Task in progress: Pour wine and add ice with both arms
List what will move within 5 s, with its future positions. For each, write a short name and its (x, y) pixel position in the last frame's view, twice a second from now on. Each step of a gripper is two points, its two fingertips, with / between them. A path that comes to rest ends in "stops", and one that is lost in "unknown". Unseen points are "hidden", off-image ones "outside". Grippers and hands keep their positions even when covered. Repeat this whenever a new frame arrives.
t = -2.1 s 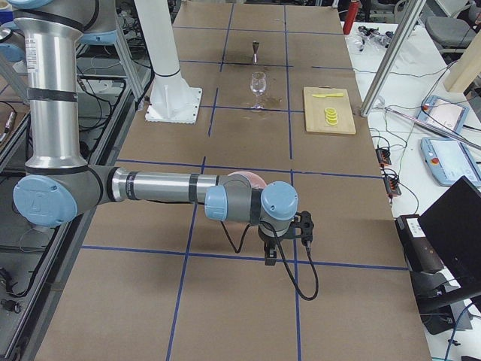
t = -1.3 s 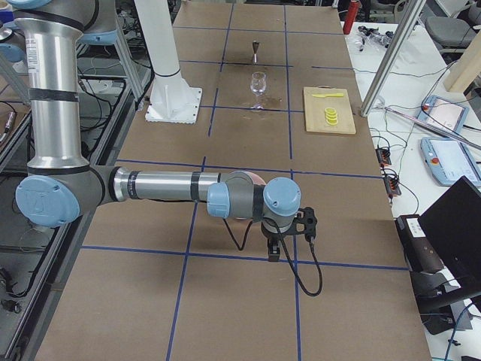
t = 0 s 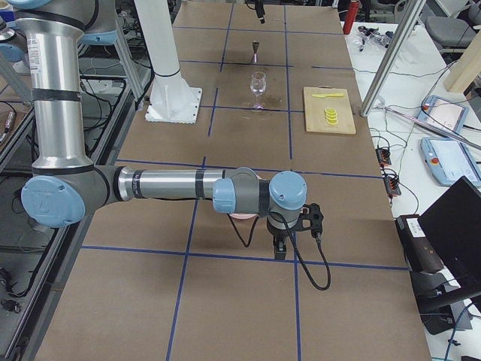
robot's left gripper: (262, 17)/(261, 24) (252, 26)/(252, 33) (243, 36)/(244, 44) (246, 39)/(248, 47) (251, 43)/(254, 51) (252, 46)/(255, 54) (254, 48)/(256, 56) stops
robot's right gripper: (277, 226)/(278, 253) (280, 221)/(281, 248) (281, 217)/(281, 244) (283, 206)/(281, 233) (284, 178)/(279, 202) (283, 167)/(276, 190) stops

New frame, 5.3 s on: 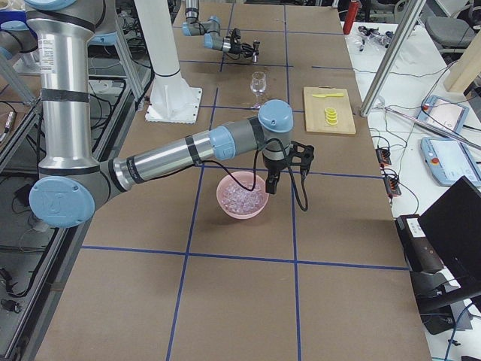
steel jigger: (256, 51) (257, 48) (259, 46) (263, 42) (270, 37) (272, 34) (275, 31) (275, 34) (274, 41) (272, 48) (271, 52)
robot's left gripper: (257, 52)/(257, 54) (258, 50)/(258, 52) (259, 47)/(260, 49) (265, 44)/(265, 46) (273, 37)/(273, 39) (278, 30)/(278, 31) (278, 30)/(278, 32) (278, 32)/(278, 34) (278, 42)/(278, 45) (274, 54)/(273, 56) (274, 55)/(273, 57)
robot's right gripper: (279, 168)/(273, 191) (279, 168)/(273, 191) (278, 167)/(272, 190) (278, 167)/(272, 190) (278, 167)/(272, 190) (277, 167)/(272, 188) (274, 162)/(270, 182) (272, 163)/(268, 183) (270, 162)/(266, 182) stops

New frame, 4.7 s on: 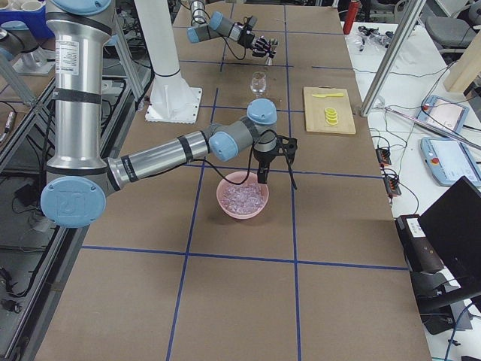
robot's left gripper: (274, 55)/(273, 57) (273, 56)/(272, 58) (273, 56)/(272, 59) (270, 58)/(269, 61) (268, 59)/(267, 63) (267, 60)/(265, 63) (267, 58)/(265, 62) (268, 56)/(266, 60) (268, 55)/(267, 59) stops

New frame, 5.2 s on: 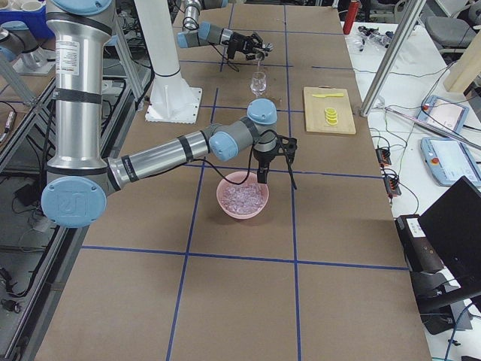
steel jigger: (264, 52) (263, 53) (261, 52) (259, 51) (259, 50) (261, 49) (263, 45) (265, 41) (267, 36) (268, 33) (268, 30)
robot's left gripper: (269, 52)/(267, 55) (268, 52)/(266, 56) (265, 52)/(263, 56) (264, 51)/(262, 56) (263, 52)/(262, 55) (265, 50)/(263, 53) (266, 49)/(265, 52) (270, 44)/(269, 47) (270, 39)/(269, 42) (269, 34)/(268, 36) (270, 31)/(269, 34)
robot's right gripper: (268, 162)/(264, 182) (268, 162)/(264, 182) (268, 162)/(264, 182) (268, 161)/(264, 181) (269, 160)/(265, 180) (270, 160)/(266, 180) (270, 160)/(266, 180) (269, 160)/(266, 180) (268, 161)/(265, 180) (267, 162)/(263, 182) (261, 169)/(258, 188)

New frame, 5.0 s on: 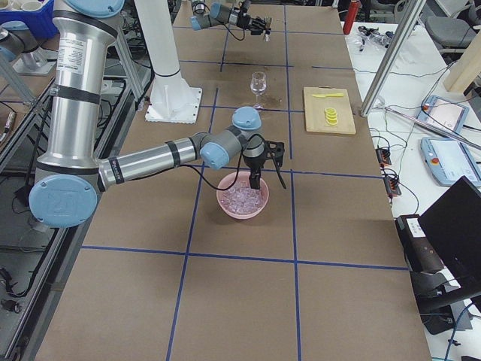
steel jigger: (268, 29) (268, 30) (268, 32) (268, 32) (268, 32) (267, 33) (267, 35) (266, 37) (263, 39) (260, 42) (258, 46)
clear ice cube: (240, 201) (240, 201) (240, 201) (240, 201) (240, 201) (241, 197) (243, 189) (245, 182) (248, 173) (250, 164) (253, 155)
robot's left gripper: (270, 31)/(269, 33) (269, 32)/(269, 34) (270, 34)/(269, 36) (269, 34)/(269, 36) (269, 34)/(269, 36) (269, 34)/(269, 36) (269, 35)/(269, 37) (269, 38)/(268, 40) (267, 41)/(266, 43) (262, 43)/(261, 45) (260, 47)/(260, 49)
robot's right gripper: (260, 169)/(258, 188) (254, 175)/(252, 194) (249, 180)/(247, 198) (245, 184)/(243, 202) (241, 185)/(239, 202) (240, 191)/(239, 200) (241, 191)/(240, 195) (243, 180)/(242, 185) (247, 171)/(246, 176) (249, 161)/(249, 166) (252, 152)/(252, 157)

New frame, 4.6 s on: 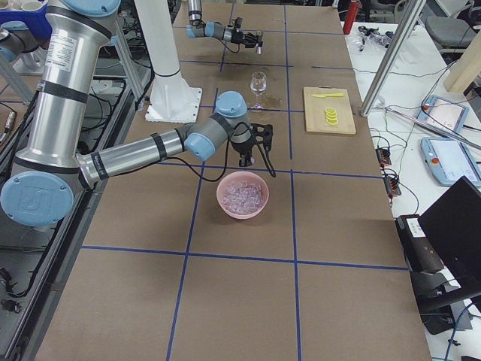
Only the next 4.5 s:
steel jigger: (259, 42) (258, 47) (257, 50) stops
clear ice cube: (251, 162) (254, 153) (255, 150) (255, 149) (255, 148) (255, 147) (256, 146) (256, 145) (256, 142) (257, 137)
robot's left gripper: (261, 44)/(261, 46) (259, 48)/(259, 50) (259, 51)/(258, 53) (259, 51)/(258, 54) (259, 51)/(258, 54) (259, 51)/(258, 54) (258, 49)/(257, 55) (256, 51)/(254, 59) (254, 50)/(252, 58) (250, 49)/(247, 57)
robot's right gripper: (250, 159)/(249, 164) (253, 151)/(252, 156) (253, 148)/(253, 153) (253, 148)/(253, 153) (254, 146)/(253, 151) (253, 145)/(253, 150) (253, 145)/(253, 149) (253, 145)/(253, 150) (253, 143)/(253, 148) (254, 138)/(254, 143)

